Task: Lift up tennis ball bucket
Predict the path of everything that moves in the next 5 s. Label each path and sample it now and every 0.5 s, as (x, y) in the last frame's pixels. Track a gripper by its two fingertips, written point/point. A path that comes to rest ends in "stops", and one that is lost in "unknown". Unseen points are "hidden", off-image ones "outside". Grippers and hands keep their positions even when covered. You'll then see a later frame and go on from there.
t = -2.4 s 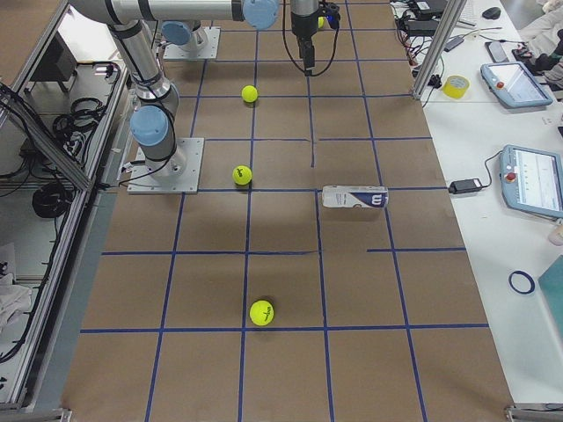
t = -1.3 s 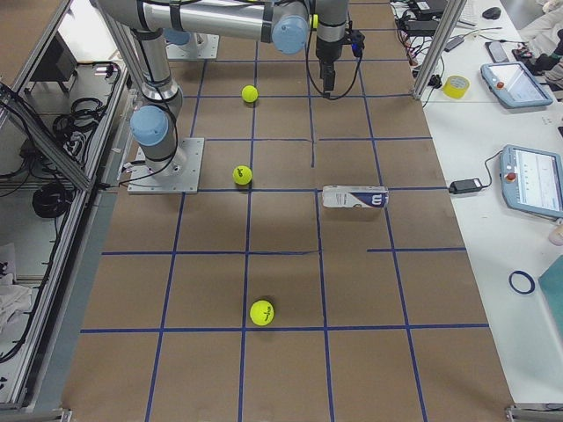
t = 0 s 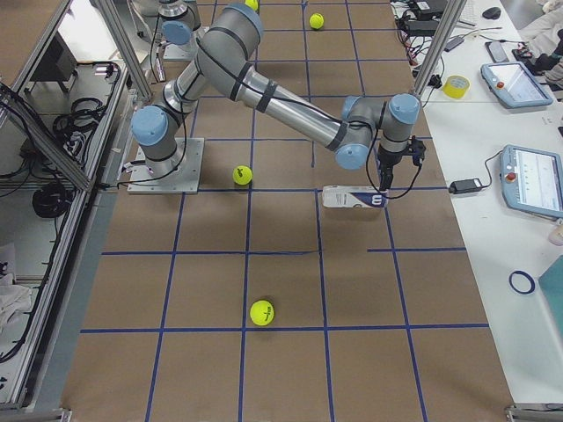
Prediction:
white and blue tennis ball can: (355, 197) (353, 200) (352, 203) (351, 206) (351, 206) (352, 206) (352, 206) (350, 205) (348, 203) (345, 170) (341, 134)
robot's right gripper: (382, 171)/(382, 191) (381, 178)/(383, 198) (379, 185)/(382, 205) (375, 189)/(379, 208) (373, 189)/(380, 208) (371, 190)/(384, 208) (372, 193)/(385, 211) (370, 195)/(381, 211) (371, 192)/(379, 207) (370, 163)/(381, 177) (357, 118)/(371, 128)

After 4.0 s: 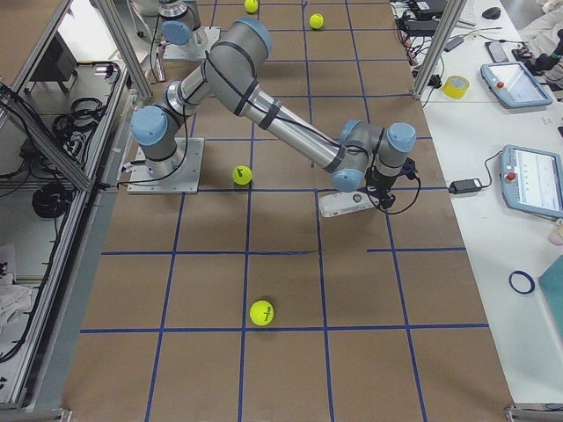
white and blue tennis ball can: (348, 203) (345, 168) (341, 132) (333, 109) (322, 98) (313, 89) (309, 89) (308, 87) (307, 86) (306, 85) (302, 85)
robot's left gripper: outside outside outside outside outside outside outside outside outside outside (304, 14)/(300, 19)
robot's right gripper: (371, 191)/(380, 206) (370, 161)/(381, 174) (356, 115)/(370, 125) (337, 84)/(354, 88) (316, 78)/(332, 79) (305, 76)/(321, 75) (300, 76)/(315, 74) (298, 75)/(316, 74) (303, 71)/(323, 71) (315, 64)/(336, 65) (322, 61)/(345, 66)

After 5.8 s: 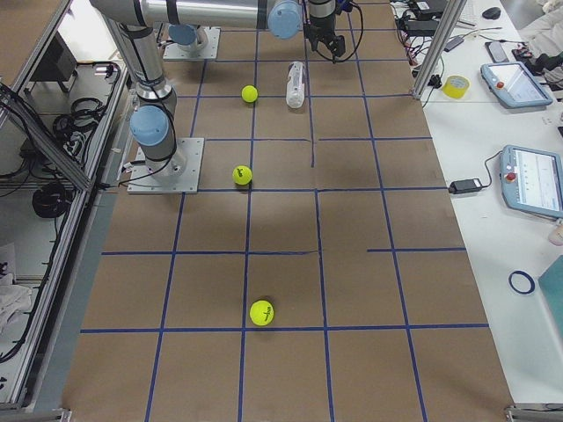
white and blue tennis ball can: (296, 84) (293, 84) (296, 85) (298, 87) (302, 84) (313, 70) (324, 54) (334, 46) (342, 45) (346, 45) (345, 49)
robot's left gripper: (315, 48)/(315, 48) (307, 58)/(309, 57) (297, 66)/(299, 63) (299, 70)/(301, 65) (302, 67)/(302, 66) (315, 51)/(315, 51) (325, 33)/(325, 33) (335, 22)/(335, 22) (343, 26)/(342, 26) (343, 33)/(342, 34) (342, 37)/(342, 37)
robot's right gripper: (315, 51)/(334, 63) (308, 51)/(321, 67) (300, 55)/(307, 71) (297, 57)/(301, 73) stops

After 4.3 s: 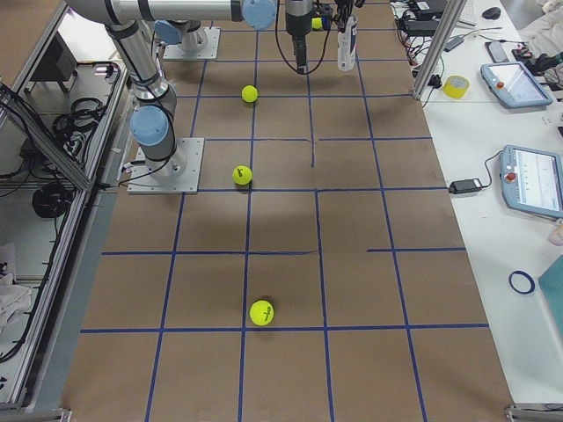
robot's left gripper: (344, 32)/(343, 33) (342, 35)/(342, 36) (342, 39)/(342, 40) (344, 42)/(341, 45) (348, 28)/(340, 40) (347, 4)/(337, 18) outside/(322, 5) outside outside outside outside

